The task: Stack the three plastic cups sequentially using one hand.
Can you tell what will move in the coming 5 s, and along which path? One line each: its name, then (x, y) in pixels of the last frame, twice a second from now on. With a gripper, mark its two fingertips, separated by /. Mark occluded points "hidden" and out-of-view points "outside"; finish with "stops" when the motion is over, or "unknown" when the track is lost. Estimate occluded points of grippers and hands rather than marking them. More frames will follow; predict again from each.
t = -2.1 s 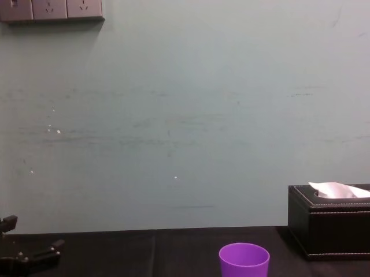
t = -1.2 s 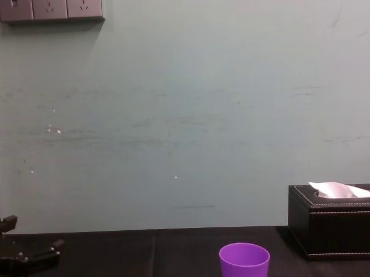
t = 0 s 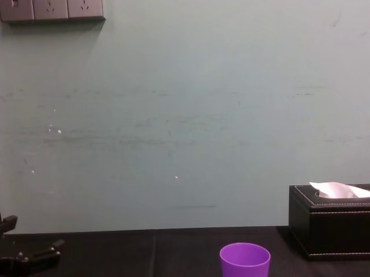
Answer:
yellow-green plastic cup: hidden hidden hidden (361, 252) (331, 212) (289, 203) (262, 206) (252, 209) (246, 215) (246, 220) (245, 226)
right gripper: outside outside outside outside (321, 207)/(346, 190) (274, 198)/(300, 183) (246, 201)/(274, 186) (236, 205)/(263, 191) (231, 211)/(257, 197) (230, 216)/(257, 202) (230, 223)/(256, 208)

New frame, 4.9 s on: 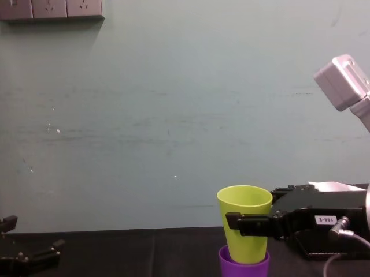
yellow-green plastic cup: (245, 224) (245, 235) (245, 247) (244, 259) (243, 268) stops
right gripper: (230, 220)/(256, 205) (230, 232)/(256, 217) (232, 234)/(260, 215) (234, 234)/(266, 210) (246, 237)/(279, 209) (293, 250)/(325, 226) (339, 264)/(369, 244) outside outside outside outside

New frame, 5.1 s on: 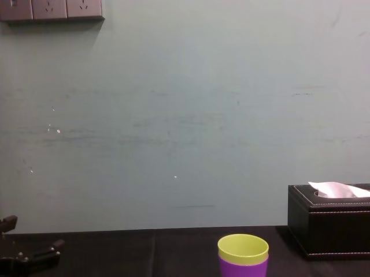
blue plastic cup: hidden hidden hidden hidden hidden hidden (288, 276) (276, 241) (259, 222) (249, 213) (244, 212)
right gripper: outside outside outside outside outside outside (275, 276)/(301, 276) (263, 248)/(289, 224) (245, 222)/(270, 203) (235, 211)/(260, 195) (230, 210)/(255, 195)

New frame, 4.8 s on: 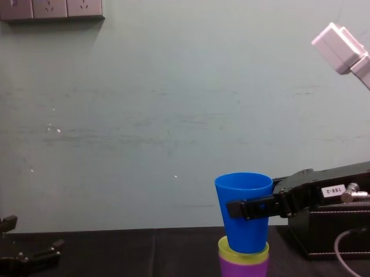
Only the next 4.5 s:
blue plastic cup: (245, 212) (243, 212) (242, 213) (242, 214) (241, 220) (241, 235) (242, 254) (243, 261) stops
right gripper: (230, 209)/(256, 194) (229, 210)/(254, 195) (228, 210)/(253, 196) (228, 212)/(252, 198) (227, 218)/(251, 203) (225, 224)/(250, 207) (223, 225)/(251, 204) (234, 224)/(264, 202) (281, 237)/(314, 217) (316, 254)/(348, 236)

